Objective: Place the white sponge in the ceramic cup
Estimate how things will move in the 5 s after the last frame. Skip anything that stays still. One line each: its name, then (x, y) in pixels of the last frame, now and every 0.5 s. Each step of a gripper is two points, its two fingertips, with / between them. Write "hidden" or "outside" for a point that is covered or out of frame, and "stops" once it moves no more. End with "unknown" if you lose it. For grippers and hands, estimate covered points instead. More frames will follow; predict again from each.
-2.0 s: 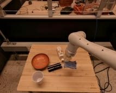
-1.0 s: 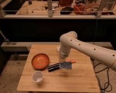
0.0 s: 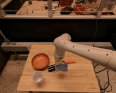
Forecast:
blue-gray sponge: (62, 68) (58, 68) (55, 67) (52, 67) (48, 68) (45, 69) (43, 71) (42, 72) (41, 72) (41, 73) (40, 74)
robot's right gripper: (56, 64)/(56, 63) (54, 64)/(54, 64) (50, 65)/(50, 64) (46, 65)/(46, 64) (42, 66)/(42, 66) (38, 68)/(38, 67) (35, 70)/(35, 69) (35, 71)/(34, 70) (34, 72)/(33, 71) (33, 73)/(33, 72) (33, 74)/(32, 73)

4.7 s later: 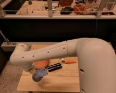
blue-gray sponge: (40, 73) (40, 74) (40, 75) (40, 75) (40, 75) (40, 75) (40, 75) stops
robot's right gripper: (33, 73)/(33, 73) (33, 75)/(32, 73) (33, 76)/(32, 73) (33, 76)/(32, 73) (33, 76)/(32, 74) (33, 76)/(32, 74) (33, 76)/(32, 74) stops

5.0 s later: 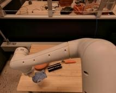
blue-gray sponge: (40, 76) (40, 76) (40, 76) (40, 76) (40, 76) (40, 76) (40, 76) (39, 76) (39, 75) (38, 75) (38, 75)

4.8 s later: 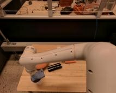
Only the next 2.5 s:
robot's right gripper: (31, 75)/(31, 73) (31, 75)/(30, 73) (31, 75)/(30, 73) (32, 79)/(28, 71) (34, 81)/(27, 69) (34, 81)/(27, 69)

